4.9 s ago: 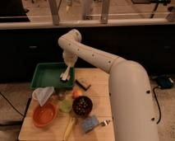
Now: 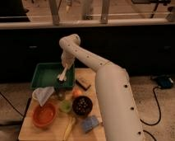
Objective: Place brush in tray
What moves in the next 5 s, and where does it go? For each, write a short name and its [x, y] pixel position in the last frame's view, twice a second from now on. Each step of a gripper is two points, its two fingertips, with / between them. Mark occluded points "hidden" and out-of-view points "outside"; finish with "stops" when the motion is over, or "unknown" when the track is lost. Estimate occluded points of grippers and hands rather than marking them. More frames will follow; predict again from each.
white dish brush: [63, 74] [63, 74] [64, 74] [68, 76] [65, 76] stops
robot's right gripper: [69, 70]/[64, 68] [70, 70]/[64, 68] [72, 72]/[61, 67] [74, 73]/[59, 67] stops

